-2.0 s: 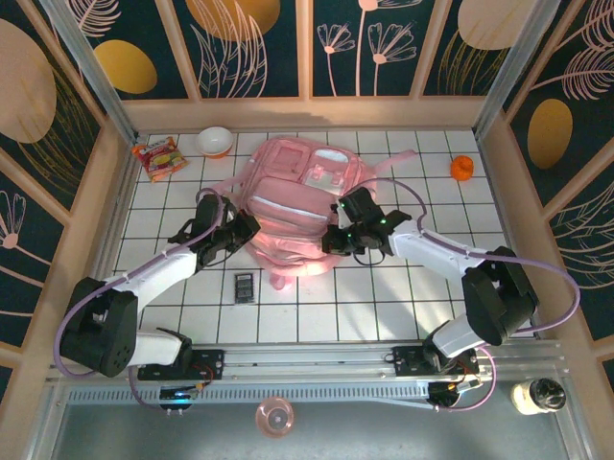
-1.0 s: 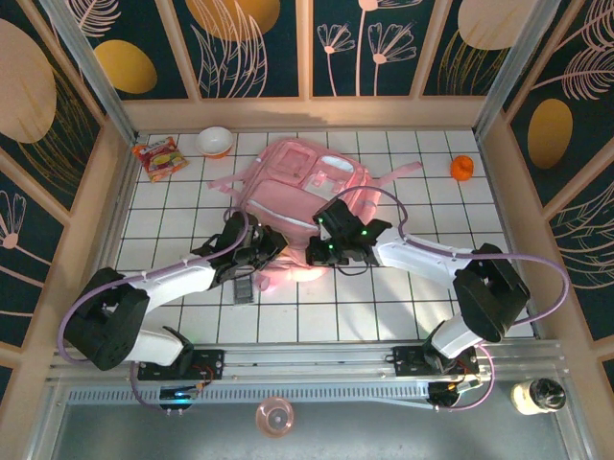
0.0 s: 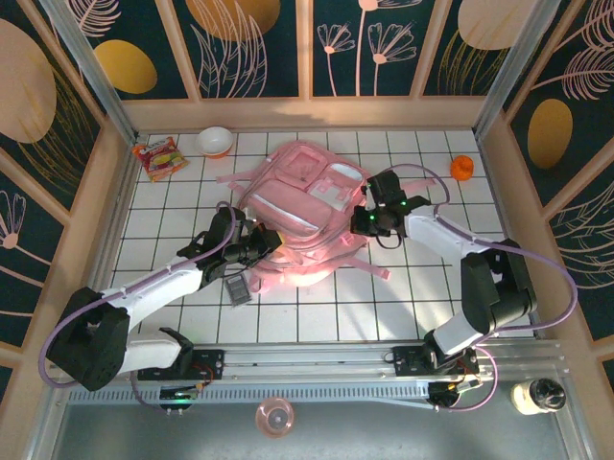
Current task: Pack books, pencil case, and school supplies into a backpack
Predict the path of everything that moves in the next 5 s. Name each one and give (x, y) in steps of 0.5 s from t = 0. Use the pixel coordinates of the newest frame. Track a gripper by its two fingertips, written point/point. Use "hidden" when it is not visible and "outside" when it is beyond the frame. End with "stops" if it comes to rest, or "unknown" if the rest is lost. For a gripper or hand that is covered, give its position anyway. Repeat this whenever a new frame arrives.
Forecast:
pink backpack: (303, 212) (305, 212) (306, 212) (306, 212) (313, 212) (316, 212) (318, 212) (318, 212) (316, 213) stops
robot's left gripper: (279, 239)/(280, 239) (273, 241)/(282, 233) (229, 210)/(241, 200) (242, 230)/(249, 222) (274, 242)/(282, 234) (275, 220)/(293, 224) (298, 218)/(302, 243) (306, 227)/(305, 241) (298, 232)/(298, 232) stops
robot's right gripper: (356, 226)/(356, 226) (360, 215)/(373, 217) (340, 239)/(353, 243) (341, 231)/(354, 235) (351, 208)/(365, 210) (376, 192)/(391, 191) (380, 196)/(405, 194) (367, 215)/(386, 204) (355, 233)/(369, 217) (343, 239)/(351, 220) (334, 239)/(337, 223)

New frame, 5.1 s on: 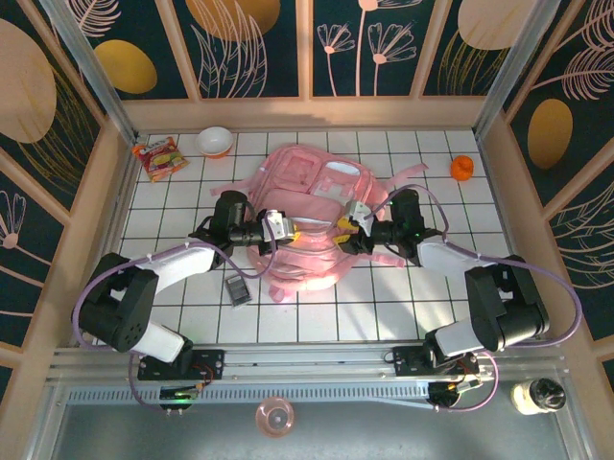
robot's left gripper: (299, 230)/(299, 230) (299, 230)/(299, 230) (299, 225)/(299, 226) (298, 224)/(298, 225) (298, 224)/(298, 224) (301, 223)/(301, 223) (303, 222)/(303, 222) (311, 227)/(311, 227) (306, 233)/(306, 233) (303, 231)/(303, 231) (282, 214)/(292, 223)
robot's right gripper: (334, 239)/(337, 225) (333, 233)/(334, 227) (337, 230)/(337, 230) (329, 240)/(331, 233) (331, 243)/(331, 243) (322, 243)/(322, 243) (315, 241)/(315, 241) (301, 252)/(305, 245) (339, 232)/(349, 209) (331, 228)/(331, 228) (322, 231)/(322, 231)

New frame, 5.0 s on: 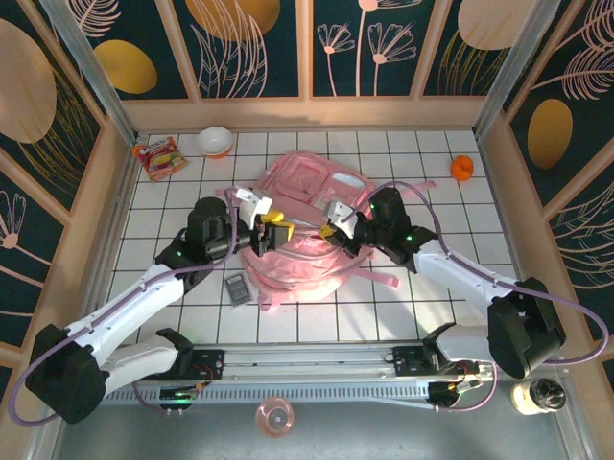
pink backpack: (309, 226) (307, 226) (307, 226) (307, 226) (308, 227) (308, 228) (309, 228) (309, 228) (319, 229) (324, 230) (328, 233)
robot's left gripper: (282, 215)/(292, 224) (285, 244)/(300, 252) (298, 242)/(304, 246) (296, 241)/(297, 241) (285, 238)/(293, 242) (289, 234)/(301, 238) (290, 238)/(298, 240) (289, 237)/(289, 237) (281, 239)/(281, 239) (285, 243)/(285, 243) (273, 234)/(273, 234)
robot's right gripper: (322, 231)/(322, 231) (318, 233)/(318, 233) (318, 233)/(318, 233) (319, 232)/(319, 232) (332, 229)/(332, 229) (318, 233)/(318, 233) (316, 233)/(316, 233) (319, 230)/(319, 230) (323, 237)/(330, 221) (302, 242)/(309, 223) (314, 229)/(315, 228)

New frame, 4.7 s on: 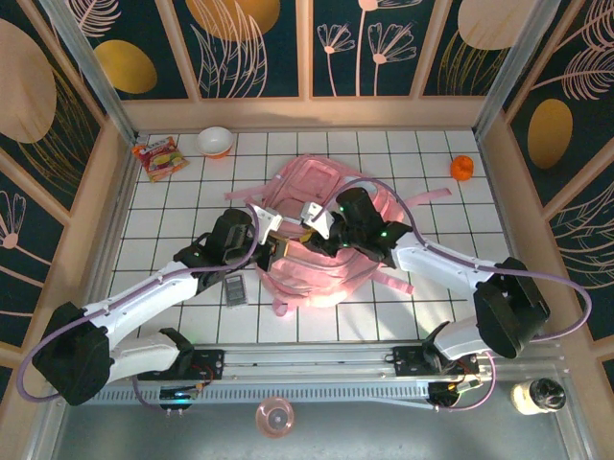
small grey calculator: (235, 289) (235, 289) (235, 289) (235, 289) (235, 289) (235, 289) (235, 289) (236, 289) (237, 288) (236, 286) (248, 282)
robot's left gripper: (285, 242)/(285, 242) (269, 227)/(269, 227) (271, 229)/(271, 229) (270, 226)/(270, 226) (278, 208)/(283, 211) (228, 213)/(250, 209) (217, 276)/(238, 265) (220, 290)/(242, 282) (225, 287)/(245, 281) (225, 287)/(243, 283) (233, 279)/(243, 276)
robot's right gripper: (303, 238)/(305, 231) (325, 224)/(325, 222) (310, 243)/(316, 223) (303, 235)/(304, 234) (317, 224)/(318, 222) (318, 220)/(319, 219) (317, 222)/(317, 221) (315, 225)/(316, 224) stops

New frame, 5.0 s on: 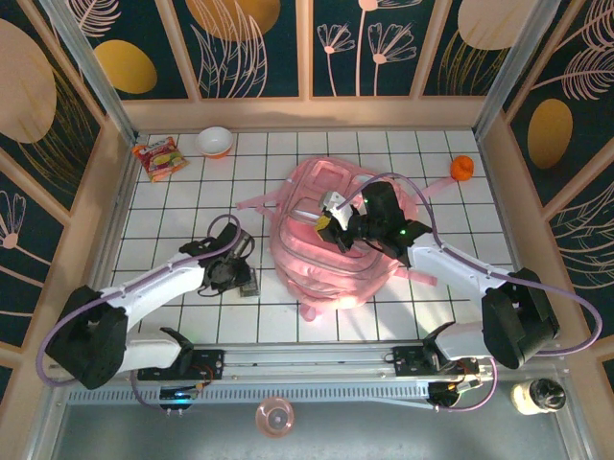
small grey calculator: (248, 282) (250, 282) (250, 282) (249, 278) (249, 274) (262, 255) (276, 241) (289, 231) (299, 224) stops
robot's left gripper: (233, 278)/(243, 276) (228, 283)/(250, 276) (233, 281)/(260, 277) (237, 281)/(257, 279) (249, 278)/(253, 278) (260, 260)/(263, 259) (288, 230)/(289, 228) (306, 217)/(310, 213) (300, 224)/(305, 218) (301, 226)/(306, 219) (302, 227)/(309, 212)
robot's right gripper: (315, 227)/(315, 226) (315, 228)/(315, 227) (315, 229)/(315, 227) (315, 229)/(315, 228) (315, 230)/(315, 228) (315, 227)/(315, 226) (310, 217)/(311, 216) (308, 204)/(308, 203) (308, 205)/(309, 204) (308, 204)/(309, 204) (308, 196)/(309, 195)

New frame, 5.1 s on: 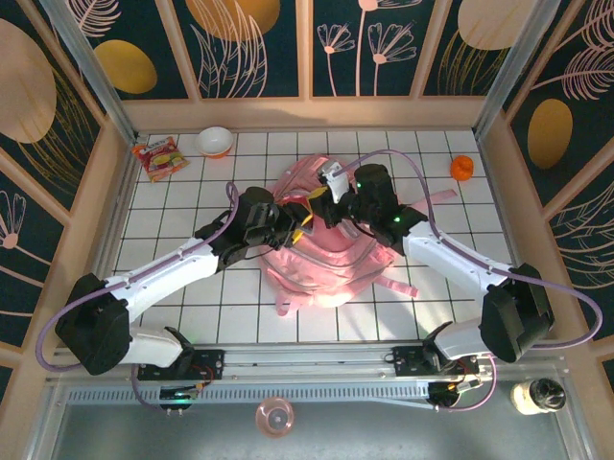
pink backpack: (326, 234) (326, 234) (327, 234) (340, 246) (347, 253) (348, 252) (352, 250) (353, 249) stops
small grey calculator: (304, 221) (307, 227) (310, 224) (335, 234) (340, 246) (342, 247) (345, 246) stops
robot's left gripper: (303, 226)/(309, 214) (301, 232)/(306, 225) (291, 228)/(299, 218) (271, 209)/(290, 204) (279, 226)/(292, 248) (293, 238)/(295, 268) (302, 247)/(300, 266) (302, 246)/(302, 263) (300, 236)/(302, 252) (302, 235)/(303, 248) (304, 240)/(304, 240)
robot's right gripper: (308, 197)/(309, 196) (308, 198)/(309, 198) (309, 201)/(310, 200) (328, 213)/(329, 212) (334, 236)/(334, 235) (335, 241)/(335, 240) (337, 240)/(337, 239) (337, 237)/(337, 236) stops

